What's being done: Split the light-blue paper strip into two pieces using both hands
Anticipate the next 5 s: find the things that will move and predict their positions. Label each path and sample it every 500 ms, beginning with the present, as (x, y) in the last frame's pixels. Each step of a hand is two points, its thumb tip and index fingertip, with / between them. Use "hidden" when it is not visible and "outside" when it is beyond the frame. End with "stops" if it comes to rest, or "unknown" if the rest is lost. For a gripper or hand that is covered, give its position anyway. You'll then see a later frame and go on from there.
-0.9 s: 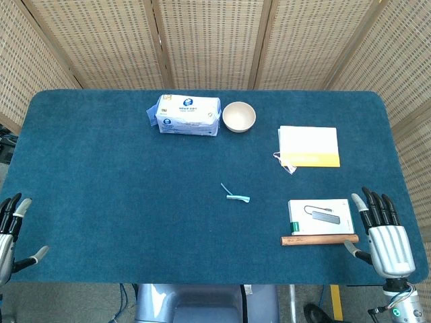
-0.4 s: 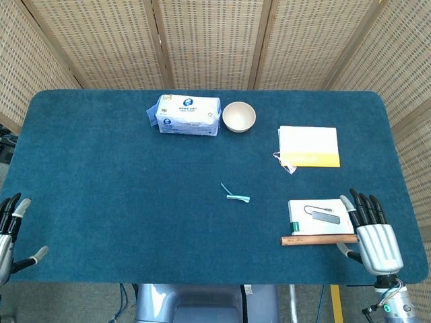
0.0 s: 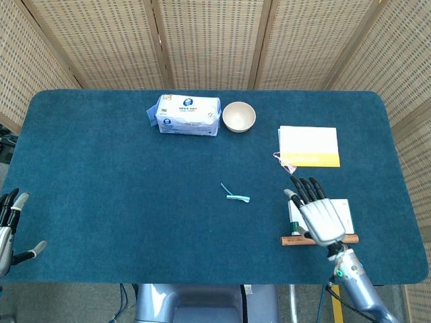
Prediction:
longer light-blue paper strip piece: (238, 199) (238, 199) (238, 199) (238, 199) (238, 198) (233, 194) (216, 186) (200, 186) (198, 184) (200, 183) (201, 182)
shorter light-blue paper strip piece: (226, 189) (226, 189) (226, 189) (226, 189) (225, 192) (218, 191) (201, 183) (184, 182) (183, 180) (185, 179) (187, 179)
left robot hand: (44, 243)/(27, 194) (46, 239)/(28, 191) (45, 238)/(28, 190) (46, 238)/(29, 190) (47, 239)/(30, 191) (48, 234)/(33, 186) (80, 196)/(77, 149) (151, 182)/(159, 149) (175, 181)/(180, 164) (180, 182)/(182, 171) (182, 180)/(182, 174)
right robot hand: (299, 229)/(286, 191) (250, 210)/(242, 185) (239, 203)/(234, 184) (242, 201)/(237, 188) (242, 200)/(240, 191) (238, 195)/(236, 188) (223, 187)/(220, 181) (207, 186)/(204, 181) (205, 185)/(203, 179) (207, 184)/(205, 178) (208, 183)/(206, 178)

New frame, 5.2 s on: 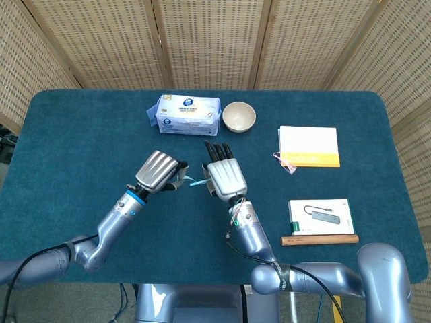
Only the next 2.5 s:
longer light-blue paper strip piece: (201, 182) (210, 179) (222, 180) (228, 193) (230, 202) (230, 202)
shorter light-blue paper strip piece: (188, 178) (174, 169) (146, 159) (141, 149) stops
left robot hand: (182, 180)/(182, 176) (167, 173)/(167, 170) (134, 168)/(135, 157) (109, 170)/(115, 137) (100, 174)/(106, 137) (71, 177)/(67, 134)
right robot hand: (209, 183)/(207, 178) (217, 180)/(215, 175) (229, 181)/(227, 175) (234, 195)/(231, 184) (236, 208)/(226, 172) (255, 196)/(243, 153)

